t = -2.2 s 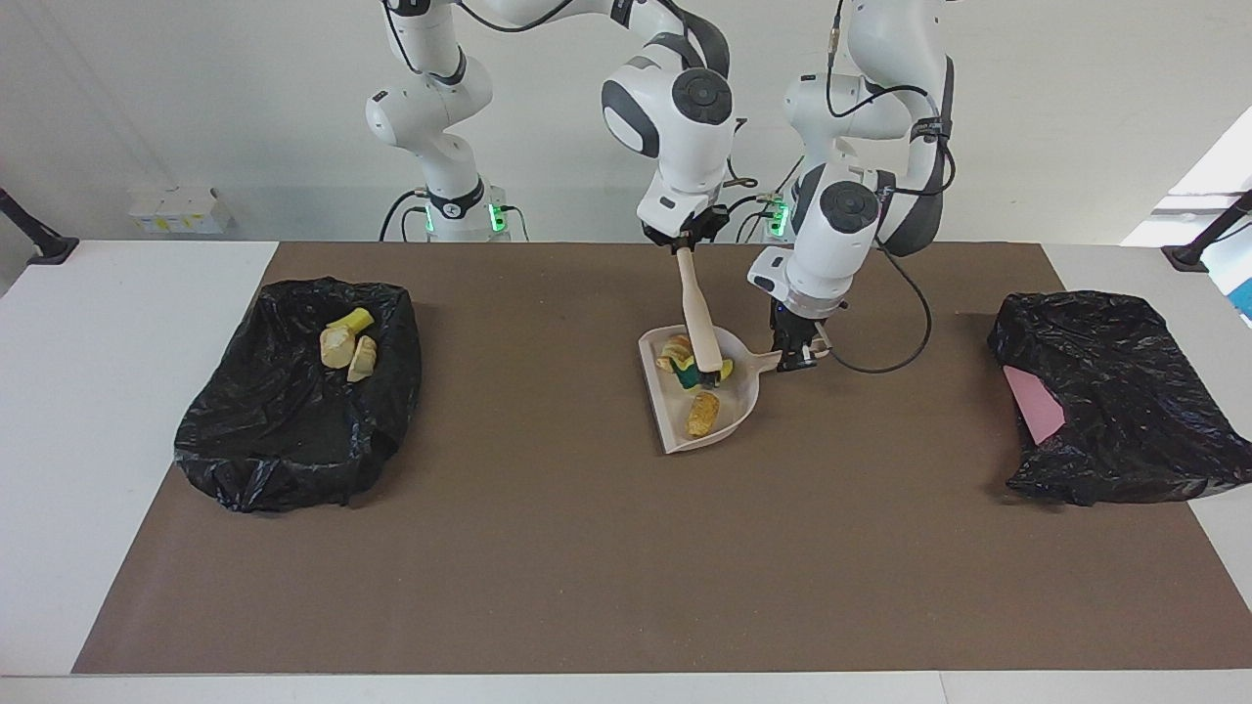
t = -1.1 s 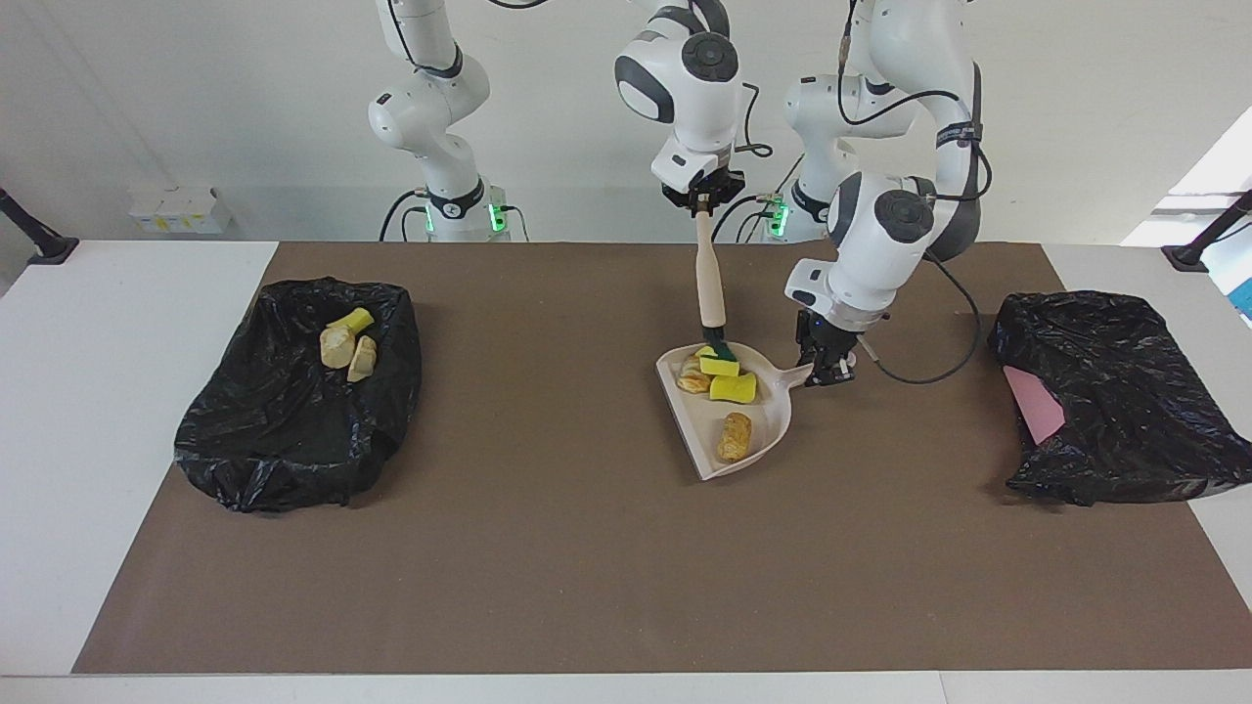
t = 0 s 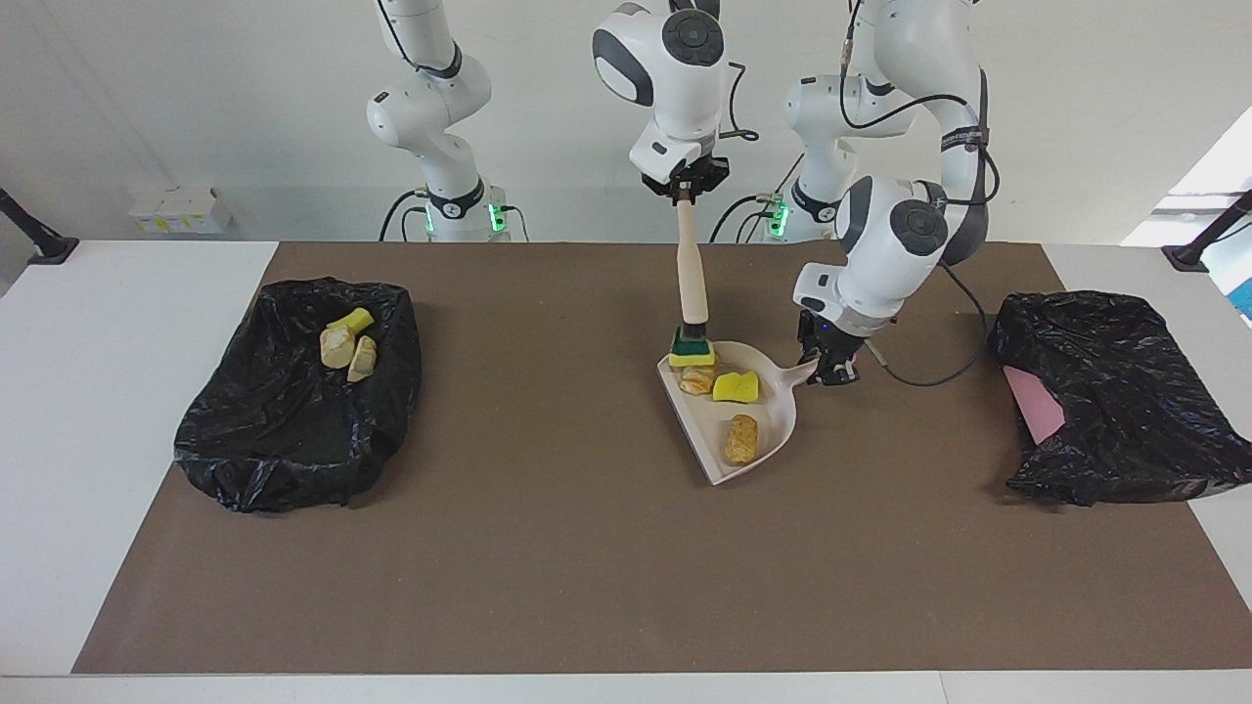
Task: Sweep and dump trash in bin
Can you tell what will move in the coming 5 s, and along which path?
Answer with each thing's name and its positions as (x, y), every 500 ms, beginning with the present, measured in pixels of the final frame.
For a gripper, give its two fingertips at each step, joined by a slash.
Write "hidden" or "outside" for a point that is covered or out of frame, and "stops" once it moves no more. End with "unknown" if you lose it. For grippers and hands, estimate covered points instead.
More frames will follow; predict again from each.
beige dustpan: (730, 409) (722, 405) (742, 409) (792, 415) (803, 393) (831, 369) (909, 360) (1009, 345) (1102, 328) (1164, 332) (1193, 339)
beige-handled brush: (691, 268) (684, 266) (675, 266) (666, 264) (655, 256) stops
green and yellow sponge: (691, 354) (675, 356) (693, 360) (738, 366) (753, 340) (781, 313) (854, 306) (945, 297) (1029, 286) (1068, 305) (1065, 335)
yellow sponge piece: (736, 387) (728, 382) (748, 388) (795, 397) (807, 378) (834, 356) (910, 348) (1007, 332) (1099, 312) (1161, 316) (1164, 340)
pale striped pastry: (696, 375) (693, 368) (711, 372) (755, 380) (771, 358) (799, 333) (874, 324) (969, 309) (1057, 294) (1117, 301) (1120, 325)
golden brown nugget: (739, 438) (730, 435) (752, 439) (809, 449) (831, 428) (860, 405) (938, 395) (1039, 377) (1136, 356) (1189, 363) (1163, 391)
robot's left gripper: (805, 368)/(813, 383) (794, 365)/(802, 379) (815, 371)/(823, 385) (862, 381)/(872, 397) (876, 363)/(885, 379) (901, 344)/(911, 361) (985, 337)/(996, 354) (1081, 314)/(1093, 330) (1192, 284)/(1205, 300) outside outside
robot's right gripper: (677, 202)/(692, 201) (672, 201)/(687, 199) (662, 203)/(676, 202) (656, 208)/(670, 207) (641, 200)/(654, 199) (648, 215)/(660, 214) (649, 220)/(661, 220) (644, 220)/(666, 220) (649, 231)/(686, 231) (582, 300)/(636, 303) (453, 332)/(518, 333)

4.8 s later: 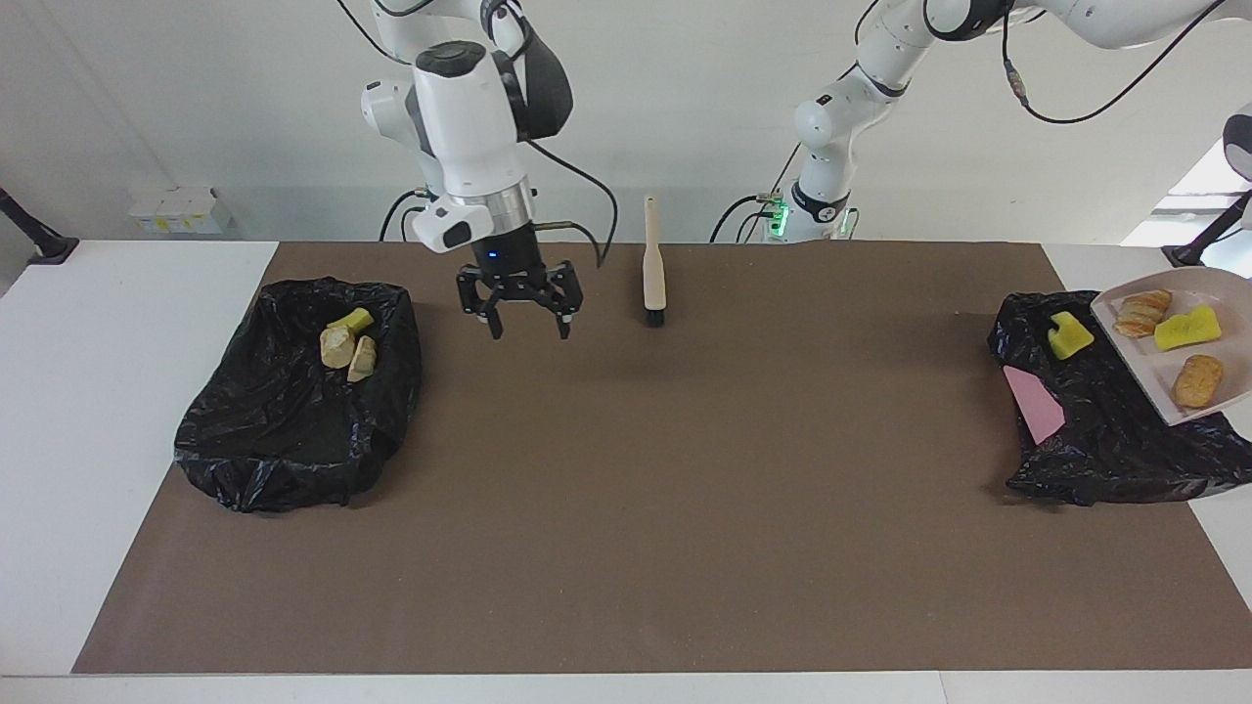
beige dustpan: (1189, 342) (1203, 333) (1188, 334) (1107, 372) (995, 403) (887, 417) (796, 434) (713, 464) (683, 471) stops
yellow sponge piece: (1186, 329) (1116, 367) hidden (1133, 370) stops
pale striped pastry: (1142, 313) (1069, 353) (1066, 361) hidden hidden (1066, 362) stops
golden brown nugget: (1197, 381) (1085, 414) (1084, 415) hidden hidden (1084, 415) stops
robot's left gripper: outside outside outside (1205, 303)/(1224, 319) (1061, 327)/(1082, 340) (913, 332)/(935, 339) (803, 334)/(824, 339) (709, 386)/(727, 388) (668, 396)/(700, 399) (746, 410)/(803, 409) (874, 388)/(935, 389)
robot's right gripper: (499, 336)/(561, 336) (409, 288)/(476, 293) (363, 256)/(431, 264) (326, 248)/(396, 255) (322, 246)/(390, 253) stops

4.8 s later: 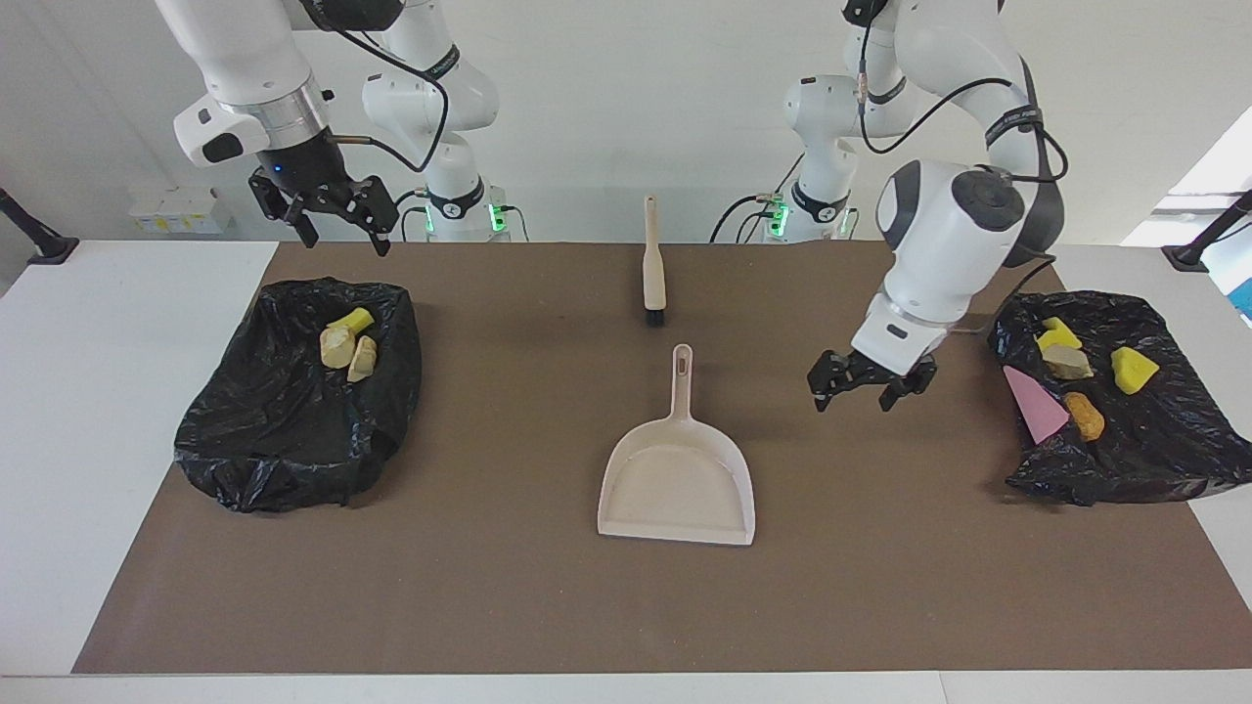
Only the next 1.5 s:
robot's left gripper: (817, 408)/(876, 407) (927, 348)/(990, 351) (945, 300)/(1012, 303) (949, 277)/(1019, 283)

